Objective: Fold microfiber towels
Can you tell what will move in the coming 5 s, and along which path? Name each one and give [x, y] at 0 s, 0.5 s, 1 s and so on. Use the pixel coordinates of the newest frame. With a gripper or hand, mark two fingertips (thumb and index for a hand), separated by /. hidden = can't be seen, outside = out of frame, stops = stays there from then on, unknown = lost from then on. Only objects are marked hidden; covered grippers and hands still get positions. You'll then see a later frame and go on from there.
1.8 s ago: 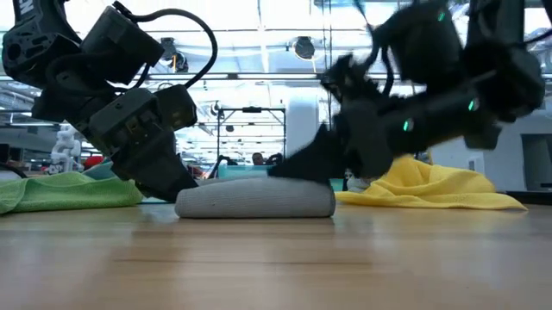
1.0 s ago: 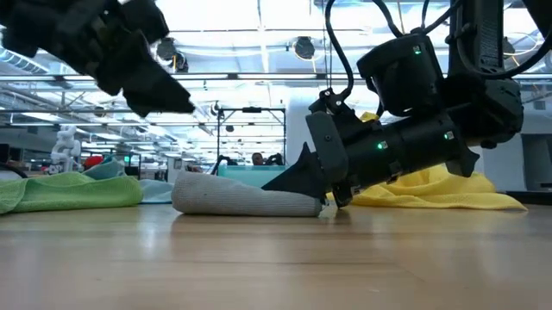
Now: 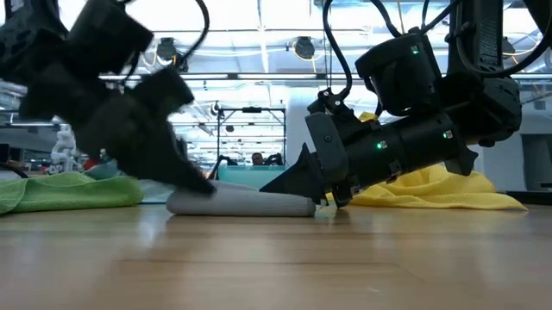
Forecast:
grey microfiber towel: [240, 200] [238, 200] [237, 201] [238, 199] [238, 199] [237, 199] [235, 199] [231, 198] [236, 196] [239, 195] [233, 190]
robot's left gripper: [216, 190]/[213, 190] [224, 180]/[219, 180] [214, 209]/[211, 210] [213, 211]/[210, 211] [212, 212]/[209, 212] [211, 212]/[208, 212] [211, 213]/[208, 212] [210, 209]/[207, 208] [201, 112]/[189, 109] [238, 183]/[230, 212] [234, 205]/[231, 216]
robot's right gripper: [276, 221]/[276, 221] [276, 221]/[276, 221] [273, 211]/[274, 212] [283, 126]/[288, 134] [291, 155]/[295, 157] [281, 186]/[285, 170] [275, 211]/[278, 193] [274, 227]/[275, 223] [263, 212]/[264, 212] [255, 198]/[256, 198] [249, 194]/[251, 195]

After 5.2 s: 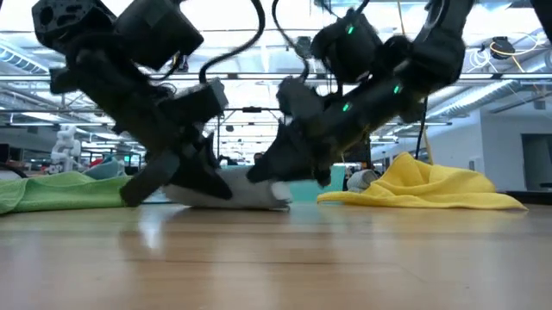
grey microfiber towel: [229, 187] [241, 143] [260, 127] [263, 161] [261, 163] [261, 147] [262, 141] [261, 135] [262, 135] [261, 137] [268, 134]
robot's left gripper: [230, 195]/[229, 196] [249, 124]/[249, 125] [264, 113]/[265, 113] [272, 152]/[272, 153] [267, 153]/[267, 154] [262, 134]/[262, 135] [267, 129]/[268, 130] [270, 122]/[270, 123] [271, 122]/[271, 122] [269, 126]/[269, 126] [275, 124]/[275, 125]
robot's right gripper: [251, 174]/[254, 178] [335, 97]/[339, 107] [355, 108]/[358, 115] [342, 107]/[350, 114] [337, 104]/[346, 111] [304, 92]/[312, 95] [271, 124]/[282, 119] [277, 132]/[281, 130] [281, 129]/[283, 128] [296, 121]/[304, 121] [290, 100]/[306, 102]

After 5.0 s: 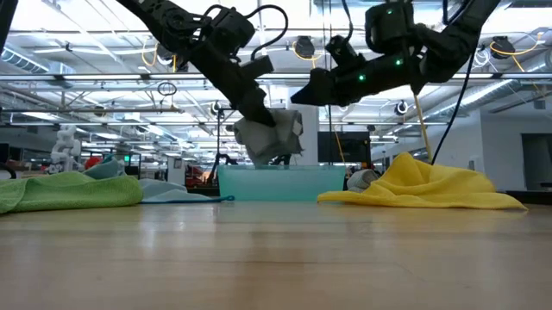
grey microfiber towel: [268, 134] [269, 135] [270, 138] [270, 142] [271, 146] [267, 158] [263, 168] [272, 166] [287, 148] [299, 128] [307, 120]
robot's left gripper: [275, 124]/[275, 125] [277, 124]/[277, 124] [271, 131]/[271, 133] [259, 138]/[259, 141] [256, 150]/[255, 151] [250, 155]/[250, 155] [250, 156]/[249, 156] [261, 152]/[261, 153] [285, 126]/[284, 127] [297, 100]/[296, 101] [305, 91]/[305, 92]
robot's right gripper: [290, 100]/[306, 102] [278, 128]/[290, 128] [288, 130]/[289, 129] [286, 126]/[286, 126] [287, 134]/[291, 134] [295, 143]/[300, 143] [286, 140]/[291, 141] [288, 128]/[293, 133] [301, 116]/[305, 129] [301, 75]/[304, 93] [311, 75]/[310, 93]

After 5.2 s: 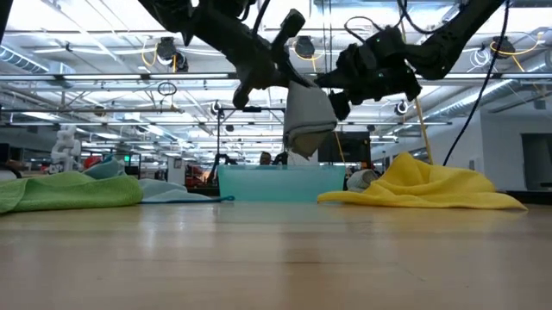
grey microfiber towel: [310, 119] [311, 118] [313, 118] [310, 113] [304, 105] [298, 97] [296, 84] [285, 96] [254, 128] [263, 152] [261, 170]
robot's left gripper: [307, 88]/[306, 89] [311, 84]/[310, 85] [310, 86]/[308, 88] [284, 88]/[284, 105] [272, 108]/[277, 103] [271, 107]/[281, 96] [287, 93]/[293, 81] [274, 109]/[274, 108] [243, 132]/[244, 132] [251, 155]/[251, 155] [245, 167]/[245, 167]
robot's right gripper: [312, 82]/[306, 104] [309, 76]/[300, 95] [305, 82]/[305, 84] [302, 87]/[302, 88] [299, 84]/[299, 85] [297, 77]/[297, 78] [298, 58]/[298, 59] [295, 77]/[295, 78] [294, 92]/[300, 103] [316, 88]/[320, 97] [347, 87]/[351, 96]

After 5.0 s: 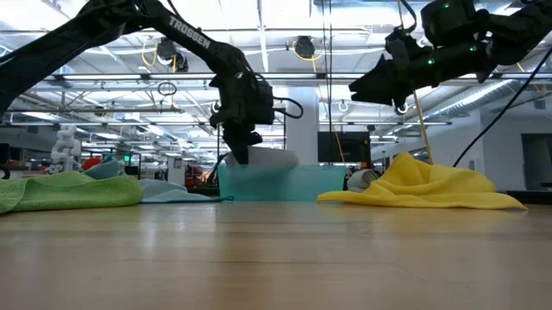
grey microfiber towel: [261, 170] [260, 174] [259, 178] [259, 181] [260, 182] [260, 183] [252, 176] [248, 181] [248, 178] [252, 152] [255, 147]
human hand on the left: outside outside outside [97, 64]/[72, 13] [106, 76]/[86, 28] outside outside outside outside outside outside
robot's left gripper: [245, 167]/[245, 167] [243, 170]/[242, 170] [250, 172]/[247, 172] [260, 168]/[256, 172] [275, 171]/[269, 175] [267, 178]/[266, 178] [244, 167]/[244, 167] [244, 183]/[243, 183] [242, 168]/[242, 168] [246, 138]/[246, 138] [250, 139]/[250, 138]
robot's right gripper: [347, 87]/[351, 96] [348, 84]/[352, 94] [348, 84]/[352, 94] [349, 88]/[353, 97] [350, 89]/[353, 98] [349, 88]/[353, 97] [349, 85]/[352, 95] [348, 85]/[352, 94] [349, 86]/[352, 95] [344, 86]/[347, 95] [277, 109]/[287, 116]

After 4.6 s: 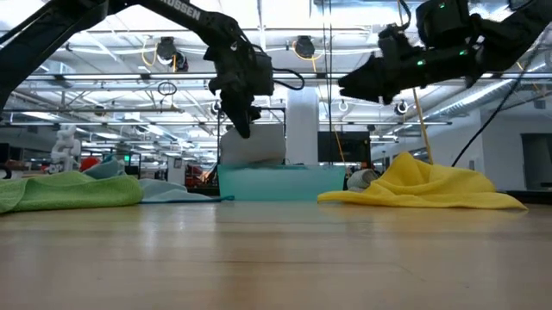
grey microfiber towel: [253, 147] [255, 147] [260, 142] [259, 137] [260, 137] [258, 134] [252, 139] [253, 151] [255, 163] [257, 174] [259, 180]
robot's left gripper: [246, 138]/[246, 138] [250, 139]/[250, 139] [257, 133]/[256, 133] [257, 133]/[255, 132] [270, 124]/[263, 123] [261, 144]/[258, 141] [253, 149]/[252, 149] [255, 169]/[254, 169] [258, 172]/[258, 172] [259, 183]/[257, 182] [262, 184]/[260, 183]
robot's right gripper: [333, 84]/[337, 93] [273, 115]/[283, 122] [269, 130]/[276, 137] [272, 130]/[272, 130] [272, 129]/[273, 129] [272, 126]/[272, 126] [285, 129]/[289, 132] [312, 122]/[314, 125] [316, 119]/[318, 122] stops

